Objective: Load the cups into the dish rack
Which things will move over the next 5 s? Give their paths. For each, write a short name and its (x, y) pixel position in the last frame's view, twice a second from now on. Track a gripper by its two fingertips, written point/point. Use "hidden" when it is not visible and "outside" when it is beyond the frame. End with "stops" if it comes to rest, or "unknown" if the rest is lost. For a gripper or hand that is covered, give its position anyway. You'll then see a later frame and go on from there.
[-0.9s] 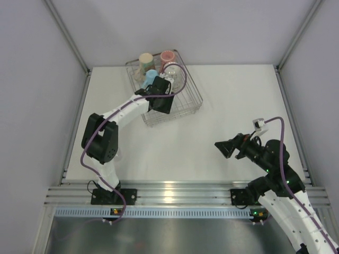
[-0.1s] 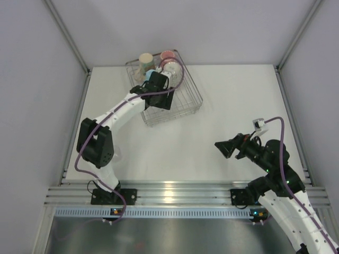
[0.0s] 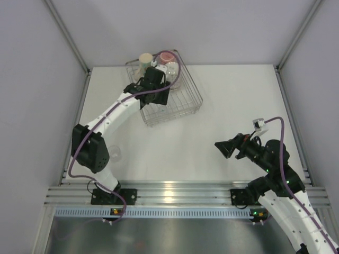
small clear glass cup: (114, 153) (114, 153) (114, 153) (114, 153) (114, 153) (113, 151) (124, 129) (151, 115) (180, 124) (193, 132) (201, 137)
robot's left gripper: (152, 97)/(164, 100) (128, 103)/(142, 100) (117, 131)/(125, 119) (111, 145)/(117, 133) (113, 154)/(117, 144) (116, 147)/(116, 147) (122, 121)/(122, 121) (151, 113)/(151, 113) (182, 128)/(182, 128) (191, 135)/(191, 135) (200, 140)/(200, 140)
robot's right gripper: (216, 143)/(228, 140) (215, 143)/(227, 141) (214, 144)/(226, 143) (213, 144)/(225, 143) (212, 143)/(224, 142) (212, 143)/(224, 142) (211, 141)/(222, 140) (209, 140)/(218, 137) (206, 134)/(213, 131) (206, 130)/(210, 125) (201, 132)/(203, 128)

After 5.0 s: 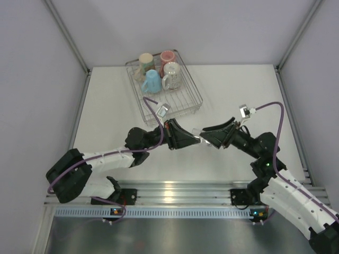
small clear glass cup: (202, 137) (201, 132) (202, 132) (203, 119) (195, 103) hidden hidden (180, 105) stops
robot's left gripper: (200, 140)/(200, 140) (200, 136)/(200, 136) (202, 135)/(202, 138) (198, 132)/(198, 140) (176, 126)/(186, 134) (157, 128)/(171, 137) (155, 130)/(169, 138) (155, 130)/(169, 137) (153, 129)/(168, 135) (149, 125)/(165, 131) (144, 119)/(161, 126)
robot's right gripper: (201, 133)/(203, 129) (203, 133)/(205, 130) (204, 132)/(206, 130) (206, 121)/(211, 120) (192, 93)/(200, 92) (179, 94)/(188, 93) (178, 100)/(186, 99) (174, 106)/(182, 104) (174, 105)/(185, 103) (171, 97)/(189, 92) (193, 103)/(212, 100)

